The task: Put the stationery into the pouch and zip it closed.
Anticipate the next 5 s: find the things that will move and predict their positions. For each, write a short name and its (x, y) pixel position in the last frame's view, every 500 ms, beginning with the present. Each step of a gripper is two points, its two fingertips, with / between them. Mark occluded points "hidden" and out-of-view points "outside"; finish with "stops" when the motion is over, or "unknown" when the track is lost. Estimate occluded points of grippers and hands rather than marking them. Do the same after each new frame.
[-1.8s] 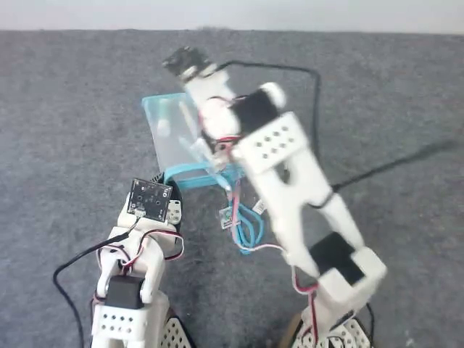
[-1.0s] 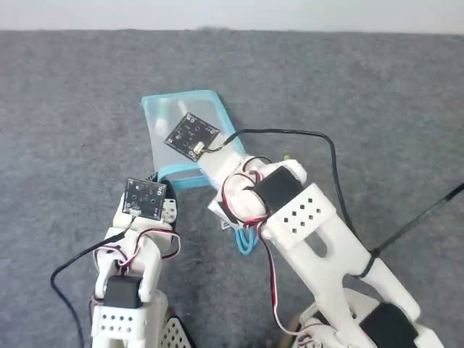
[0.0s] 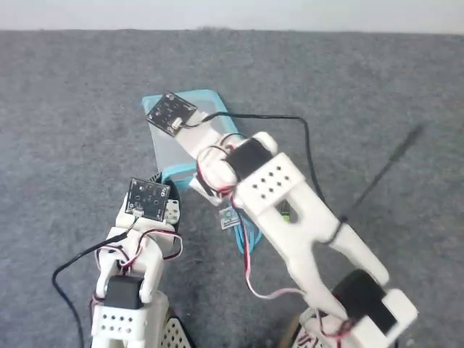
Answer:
green and black marker: (286, 199) (286, 199) hidden hidden (289, 198) (286, 202) (275, 215) (263, 228) (265, 227) (265, 216) (258, 206)
right gripper: (198, 161)/(214, 146) (258, 183)/(277, 170) (270, 197)/(289, 185) (276, 205)/(296, 195) (280, 202)/(296, 195) (284, 204)/(293, 200) (274, 218)/(282, 213) (264, 232)/(271, 226) (266, 231)/(272, 225) (266, 221)/(272, 215) (259, 211)/(265, 205)

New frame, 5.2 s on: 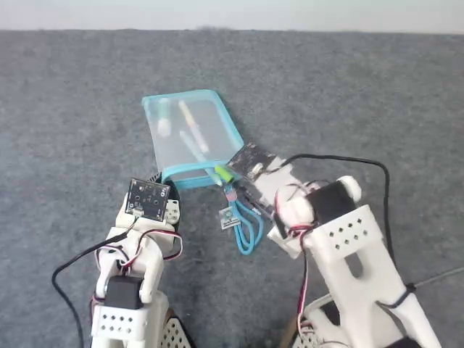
green and black marker: (254, 202) (237, 190) (219, 173) (201, 156) (190, 154) stops
pink and white eraser: hidden hidden hidden (268, 198) hidden hidden hidden (268, 198) (274, 196) (305, 192) (315, 201)
light blue pen: (202, 159) (200, 154) (197, 146) (194, 139) hidden (188, 132) stops
right gripper: (256, 207)/(262, 201) (238, 195)/(245, 189) (220, 178)/(227, 171) (202, 158)/(211, 149) (202, 160)/(215, 149) (231, 185)/(246, 172) (253, 199)/(271, 187) (257, 188)/(278, 180) (264, 187)/(284, 181) (297, 185)/(316, 183) (305, 189)/(324, 186)

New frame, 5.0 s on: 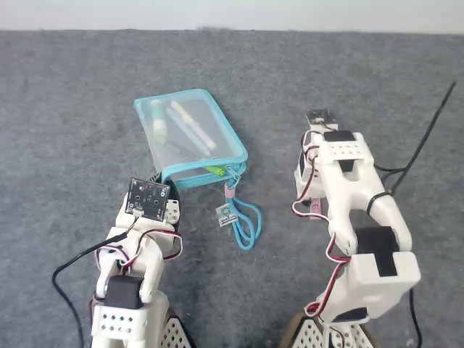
blue mesh zipper pouch: (191, 138) (191, 138) (191, 138) (193, 138) (196, 138) (199, 138) (187, 136) (180, 136) (189, 140) (193, 144) (193, 145)
green and black marker: (190, 155) (190, 155) (190, 155) (190, 155) hidden hidden (167, 129) (166, 130) (169, 132) stops
pink and white eraser: (315, 201) (316, 200) (323, 197) (330, 194) hidden hidden (158, 136) stops
left gripper: (160, 172)/(165, 173) (160, 172)/(165, 173) (160, 172)/(165, 173) (162, 172)/(167, 174) (166, 172)/(171, 174) (170, 172)/(175, 175) (171, 172)/(177, 175) (171, 171)/(177, 175) (171, 174)/(177, 176) (165, 178)/(171, 180) (164, 178)/(170, 181)
right gripper: (305, 189)/(324, 186) (310, 194)/(322, 192) (317, 191)/(329, 189) (305, 183)/(316, 181) (257, 173)/(268, 169) (210, 162)/(219, 156) (179, 150)/(188, 142) (175, 147)/(189, 135) (211, 139)/(230, 125) (233, 171)/(253, 154) (214, 184)/(236, 163)

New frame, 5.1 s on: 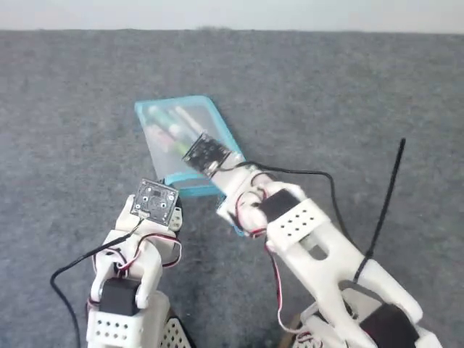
blue mesh zipper pouch: (193, 145) (194, 146) (194, 146) (194, 145) (194, 145) (204, 146) (199, 151) (174, 173) stops
green and black marker: (170, 135) (173, 136) (173, 136) (173, 136) (175, 133) (186, 134) (188, 142) (166, 148) (162, 152) stops
pink and white eraser: (160, 137) (164, 138) (164, 138) (164, 138) (167, 135) (178, 136) (176, 138) (155, 143) (153, 148) stops
green and white glue stick: (164, 120) (167, 123) (167, 123) (167, 123) (172, 121) (187, 123) (191, 129) (173, 133) (171, 139) stops
light blue pen: (191, 133) (195, 135) (195, 135) (196, 134) (197, 134) (207, 136) hidden (186, 158) (181, 165) stops
cream and white pen: (198, 128) (204, 131) (204, 131) (204, 130) (207, 133) (215, 133) hidden (194, 157) (190, 165) stops
left gripper: (164, 178)/(170, 181) (166, 177)/(171, 179) (166, 177)/(171, 179) (166, 177)/(171, 179) (165, 175)/(172, 179) (162, 174)/(179, 181) (130, 167)/(162, 169) (102, 162)/(132, 154) (112, 161)/(141, 157) (110, 167)/(139, 164) (99, 169)/(127, 166)
right gripper: (208, 185)/(231, 164) (239, 183)/(266, 165) (234, 178)/(259, 159) (233, 170)/(250, 152) (236, 168)/(242, 162) (240, 170)/(247, 163) (236, 167)/(244, 160) (233, 170)/(247, 157) (218, 198)/(234, 181) (214, 211)/(231, 193) (213, 207)/(228, 191)

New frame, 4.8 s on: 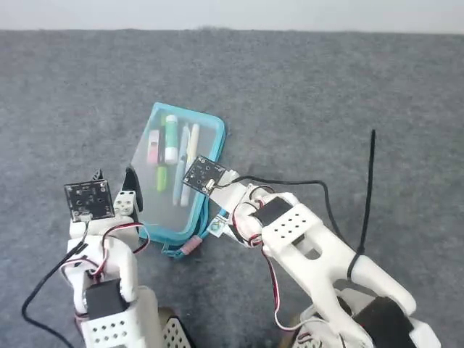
blue mesh zipper pouch: (175, 174) (175, 174) (176, 173) (192, 166) (196, 164) (196, 164) (196, 164) (196, 164) (196, 164) (190, 152) (185, 142)
green and black marker: (162, 152) (162, 152) (163, 152) (173, 152) (175, 152) (175, 152) (175, 152) (175, 152) (175, 152) (171, 140) (168, 130)
pink and white eraser: (153, 148) (153, 148) (154, 148) (162, 152) (165, 153) (165, 153) (165, 153) (165, 153) (165, 153) (160, 140) (156, 129)
green and white glue stick: (171, 139) (171, 139) (171, 139) (172, 137) (172, 137) (172, 137) (172, 137) (172, 137) (172, 137) (169, 125) (166, 115)
light blue pen: (181, 165) (181, 165) (182, 162) (195, 150) (199, 147) (199, 147) (199, 147) (199, 147) (199, 147) (193, 137) (189, 129)
cream and white pen: (190, 165) (190, 165) (192, 163) (204, 146) (207, 142) (207, 142) (207, 142) (207, 142) (207, 142) (202, 133) (198, 125)
left gripper: (101, 169)/(130, 166) (95, 170)/(123, 167) (100, 170)/(129, 167) (107, 171)/(135, 168) (146, 184)/(171, 188) (174, 198)/(197, 209) (175, 208)/(197, 225) (181, 201)/(202, 223) (186, 194)/(207, 220) (175, 183)/(195, 206) (166, 174)/(185, 194)
right gripper: (213, 212)/(230, 195) (212, 199)/(226, 185) (248, 173)/(257, 166) (326, 146)/(334, 145) (335, 145)/(347, 144) (328, 148)/(344, 146) (326, 149)/(344, 146) (322, 149)/(341, 147) (318, 150)/(338, 147) stops

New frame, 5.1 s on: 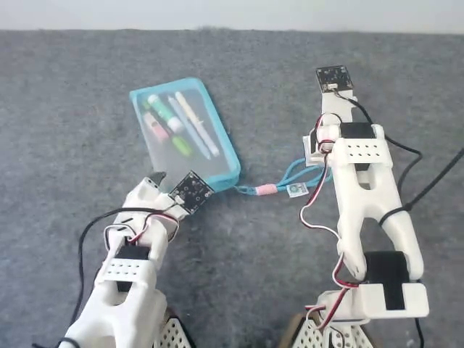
blue mesh zipper pouch: (185, 140) (179, 122) (178, 115) (178, 115) (178, 116) (179, 117) (182, 122) (187, 125) (194, 126) (201, 127) (206, 129)
green and black marker: (167, 129) (162, 113) (162, 112) (162, 112) (161, 112) (162, 112) (161, 115) (166, 116) (177, 114) (187, 113) (193, 118)
pink and white eraser: (156, 128) (152, 114) (152, 113) (152, 113) (151, 115) (151, 115) (150, 115) (157, 114) (167, 111) (178, 108) (179, 113)
green and white glue stick: (165, 114) (162, 99) (158, 97) (158, 97) (157, 98) (158, 99) (160, 101) (168, 102) (182, 102) (195, 102) (200, 110)
light blue pen: (189, 128) (184, 109) (181, 104) (181, 104) (180, 104) (181, 107) (182, 113) (189, 117) (199, 118) (210, 119) (216, 123)
cream and white pen: (197, 124) (192, 105) (187, 96) (187, 96) (185, 98) (184, 100) (186, 108) (194, 113) (207, 116) (219, 118) (223, 122)
left gripper: (166, 173)/(184, 192) (161, 152)/(176, 164) (163, 155)/(170, 159) (163, 155)/(170, 159) (161, 156)/(167, 159) (164, 157)/(170, 161) (162, 160)/(169, 163) (160, 158)/(168, 160) (158, 154)/(165, 156) (156, 150)/(163, 152) (159, 139)/(165, 141)
right gripper: (318, 150)/(338, 147) (317, 150)/(337, 147) (279, 161)/(298, 150) (233, 191)/(252, 173) (223, 174)/(241, 157) (234, 173)/(241, 166) (240, 164)/(248, 158) (241, 172)/(248, 165) (238, 190)/(244, 182) (235, 207)/(241, 200) (239, 213)/(245, 205)

